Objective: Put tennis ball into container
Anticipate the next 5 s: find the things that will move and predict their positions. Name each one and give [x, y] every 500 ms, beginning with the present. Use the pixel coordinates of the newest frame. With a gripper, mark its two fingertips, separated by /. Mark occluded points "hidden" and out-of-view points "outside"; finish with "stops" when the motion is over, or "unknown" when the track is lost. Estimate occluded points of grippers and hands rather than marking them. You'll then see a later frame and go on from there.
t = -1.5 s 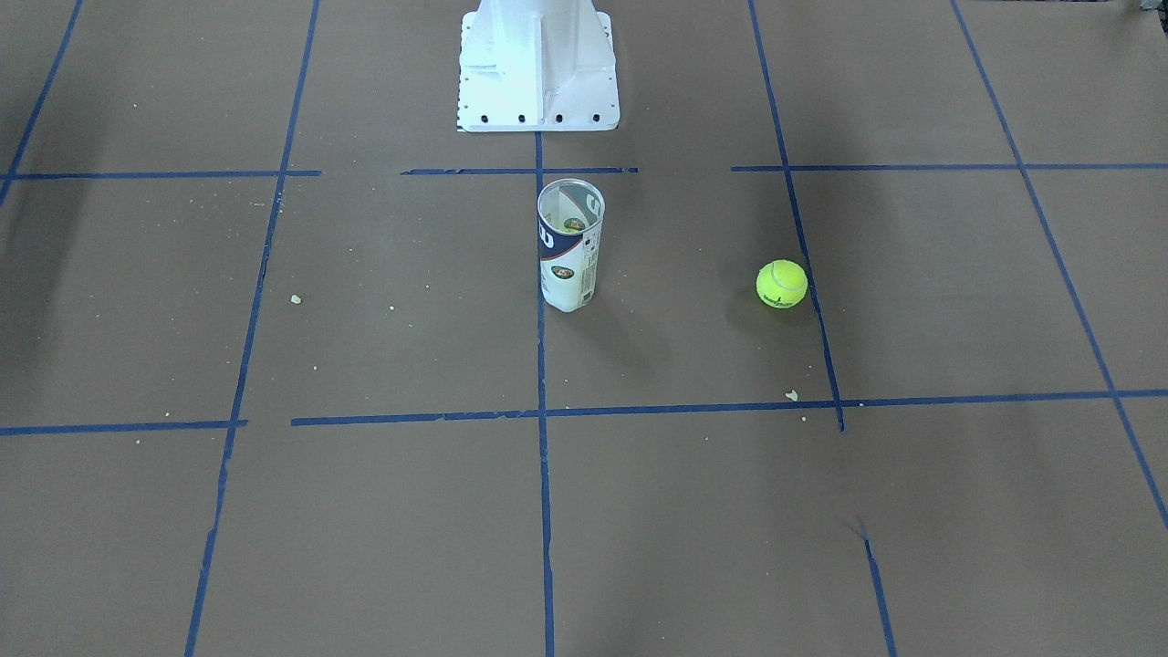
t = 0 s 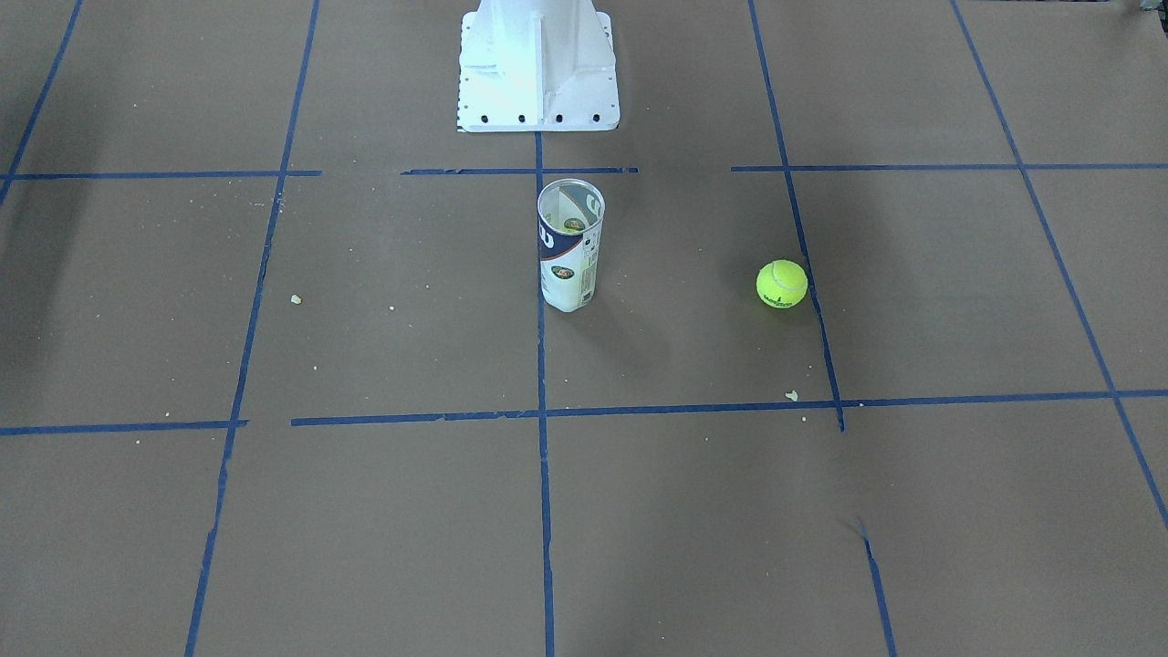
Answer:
yellow tennis ball: [781, 283] [781, 283] [781, 283] [781, 283] [781, 283] [781, 283] [781, 283] [782, 275] [775, 247] [730, 214] [669, 188]
robot's left gripper: outside outside/[1085, 227] [969, 247]/[894, 237] [856, 271]/[793, 269] [819, 276]/[761, 277] [812, 281]/[755, 283] [810, 285]/[755, 287] [795, 283]/[755, 284] [802, 254]/[757, 256] [769, 222]/[720, 226] [681, 191]/[631, 197]

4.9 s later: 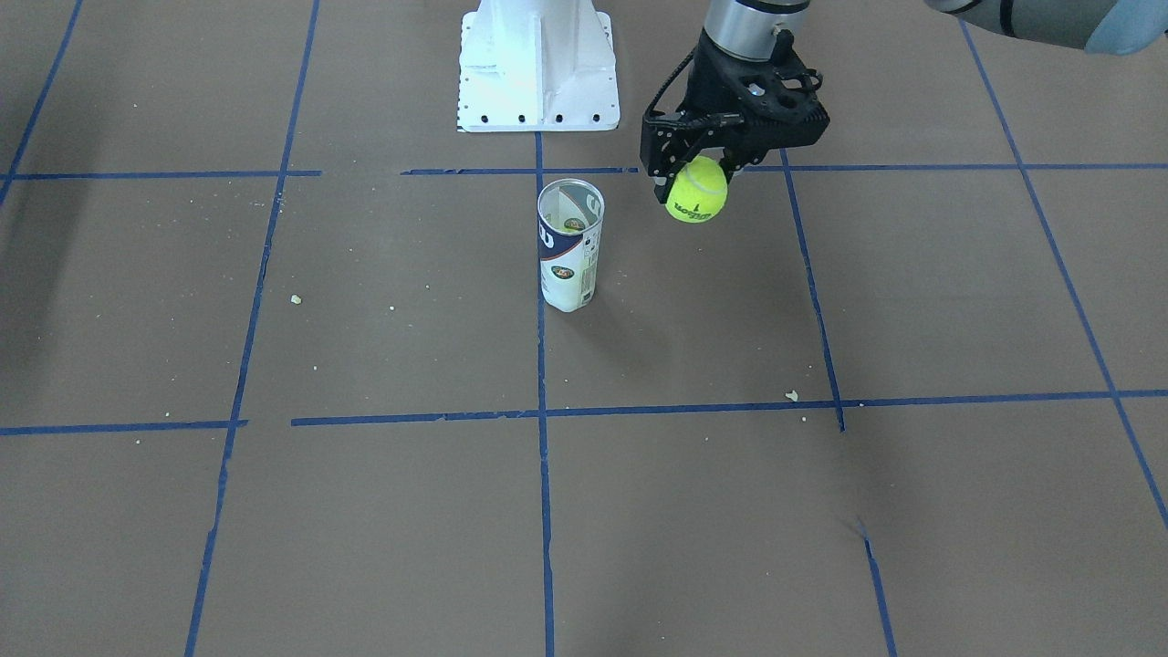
yellow tennis ball: [695, 190] [590, 182] [575, 184] [573, 191] [572, 202] [571, 212] stops
robot's left gripper: [713, 197]/[663, 203] [604, 188]/[553, 197] [593, 190]/[542, 200] [605, 183]/[532, 195] [642, 189]/[568, 193] [799, 261]/[720, 249] [1080, 298]/[994, 284] outside outside outside outside

